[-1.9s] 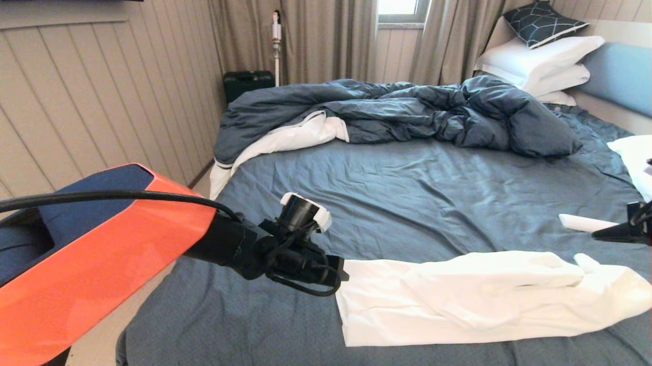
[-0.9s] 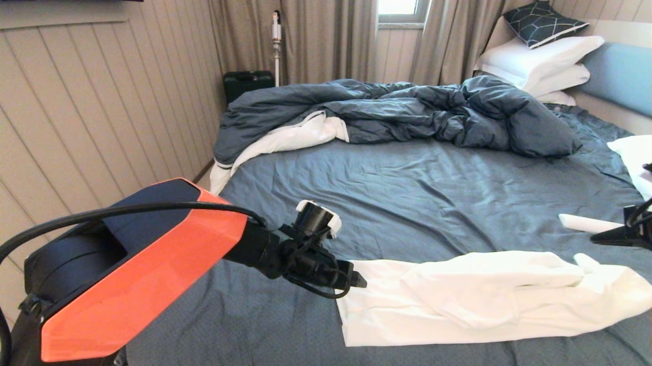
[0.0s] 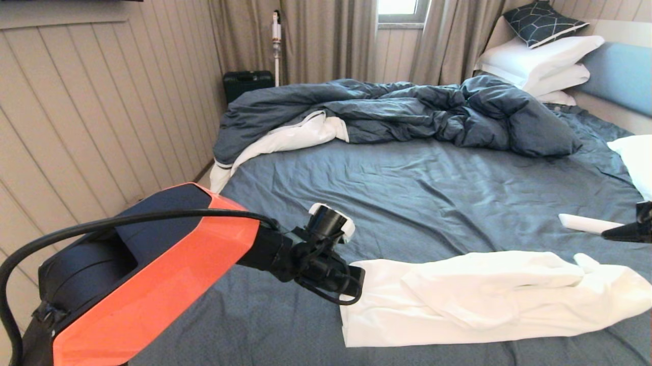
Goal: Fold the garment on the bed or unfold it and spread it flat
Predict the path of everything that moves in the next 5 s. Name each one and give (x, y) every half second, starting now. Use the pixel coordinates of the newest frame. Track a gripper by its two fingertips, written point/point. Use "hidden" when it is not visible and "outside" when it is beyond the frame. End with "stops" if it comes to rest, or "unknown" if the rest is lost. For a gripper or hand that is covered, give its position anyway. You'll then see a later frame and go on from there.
white garment: (484, 298) (461, 294) (426, 289) (408, 287) (392, 286) stops
robot's left gripper: (354, 286)/(355, 286) (314, 274)/(315, 274) (276, 267)/(277, 267) (248, 266)/(249, 266) (252, 263)/(253, 263) (240, 269)/(256, 272) (216, 256)/(245, 258) (212, 256)/(229, 257) (222, 264)/(223, 264) (225, 268)/(226, 268) (226, 271)/(227, 271)
robot's right gripper: (600, 238)/(602, 238) (599, 239)/(600, 239) (598, 240)/(600, 241) (596, 242)/(597, 242) (596, 241)/(597, 242) (589, 243)/(590, 243) (534, 244)/(536, 244) (459, 254)/(460, 254) (391, 260)/(392, 259) (358, 266)/(382, 253) (348, 271)/(379, 251)

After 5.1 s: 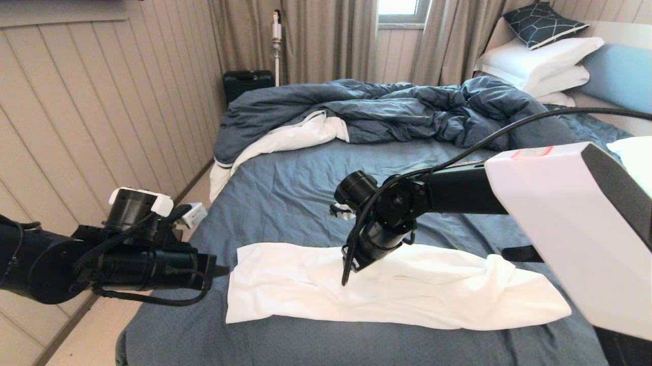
robot's left gripper: (227, 272)/(227, 272) (232, 278)/(233, 278) (235, 282)/(236, 282) (236, 282)/(236, 282) (239, 284)/(239, 284) (239, 285)/(239, 285) (239, 284)/(240, 284) (239, 281)/(240, 281) (236, 261)/(237, 261) stops
robot's right gripper: (348, 270)/(378, 251) (368, 253)/(369, 252) (395, 223)/(397, 222) (420, 204)/(421, 203) (441, 195)/(442, 195) (449, 200)/(451, 200) (440, 197)/(463, 197) (443, 223)/(484, 221) (462, 274)/(500, 270) (494, 291)/(496, 291) (490, 291)/(496, 291)

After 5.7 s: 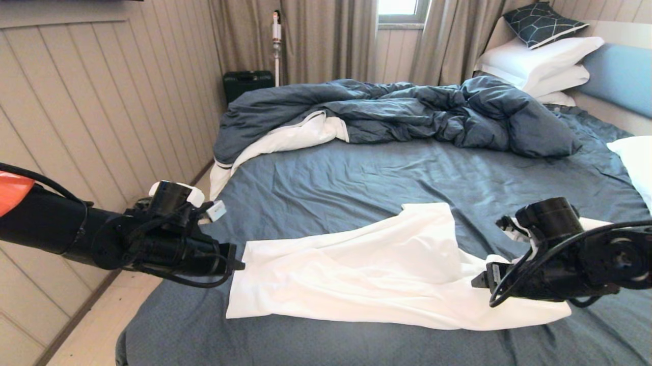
white garment: (397, 277) (397, 277) (397, 277) (399, 279) (416, 299) (413, 307) stops
robot's left gripper: (242, 268)/(243, 268) (242, 269)/(243, 269) (242, 269)/(243, 269) (243, 273)/(244, 273) (237, 271)/(238, 271) (235, 269)/(236, 269) (235, 269)/(236, 269) (235, 268)/(236, 268) (236, 265)/(237, 265) (264, 257)/(265, 257) (319, 281)/(320, 282)
robot's right gripper: (473, 285)/(513, 289) (465, 284)/(510, 289) (485, 290)/(487, 290) (503, 293)/(505, 293) outside outside outside (577, 358)/(621, 359) (503, 227)/(505, 228) (454, 222)/(456, 223) (408, 243)/(410, 243)

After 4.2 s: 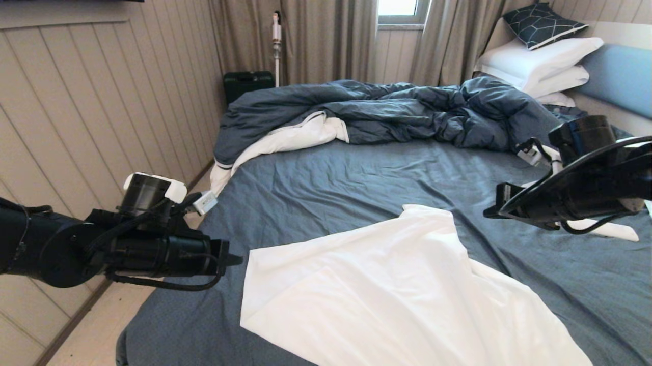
robot's left gripper: (239, 262)/(240, 262) (293, 258)/(293, 258) (320, 280)/(321, 280) (300, 260)/(301, 260) (287, 235)/(288, 235) (279, 212)/(280, 212) (292, 236)/(293, 236) (307, 256)/(324, 262) (305, 265)/(338, 278) (304, 266)/(343, 281) (314, 272)/(332, 280)
robot's right gripper: (484, 215)/(485, 216) (428, 234)/(429, 234) (403, 246)/(404, 246) (401, 249)/(402, 249) (400, 250)/(401, 250) (401, 250)/(402, 251) (401, 248)/(403, 248) (404, 243)/(405, 243) stops

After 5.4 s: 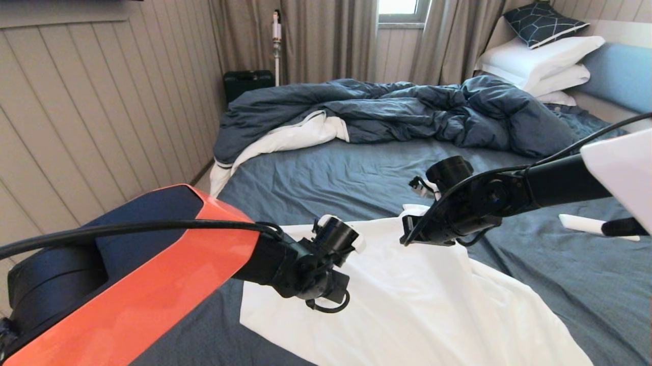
robot's left gripper: (320, 276)/(321, 277) (308, 283)/(309, 283) (304, 331)/(305, 331) outside outside (276, 337)/(320, 364) (274, 263)/(311, 270) (278, 229)/(279, 229) (257, 237)/(258, 237) (258, 235)/(259, 235) (256, 231)/(256, 231)
robot's right gripper: (403, 242)/(404, 242) (403, 243)/(404, 243) (403, 243)/(404, 243) (402, 243)/(404, 244) (402, 245)/(403, 245) (403, 243)/(404, 243) (425, 224)/(426, 225) (440, 216)/(441, 216) (447, 218)/(450, 219) (446, 221)/(469, 226) (437, 226)/(469, 233)

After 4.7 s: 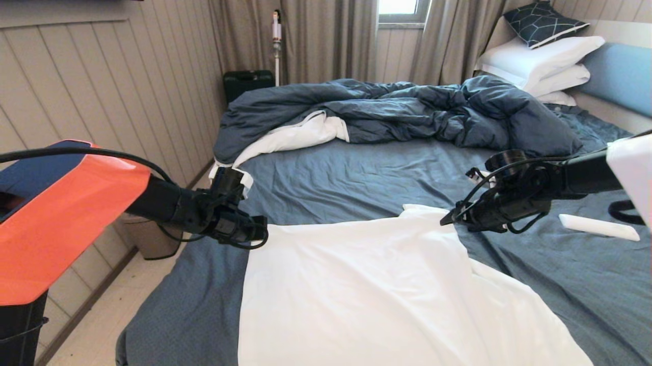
white garment: (399, 307) (399, 307) (399, 307) (399, 307) (399, 307) (399, 307) (399, 306) (395, 299) (391, 293) stops
robot's left gripper: (257, 235)/(258, 235) (252, 228)/(253, 228) (242, 229)/(260, 226) (242, 232)/(271, 228) (247, 238)/(280, 233) (249, 238)/(279, 233) (265, 227)/(267, 227) (260, 208)/(261, 208) (248, 192)/(249, 192) (238, 190)/(239, 190) (235, 192)/(236, 192)
robot's right gripper: (442, 224)/(470, 229) (437, 226)/(469, 233) (435, 226)/(470, 233) (434, 227)/(470, 235) (429, 230)/(465, 237) (431, 232)/(457, 237) (446, 229)/(447, 229) (451, 220)/(452, 220) (451, 200)/(452, 201) (448, 197)/(449, 197) (442, 202)/(444, 202)

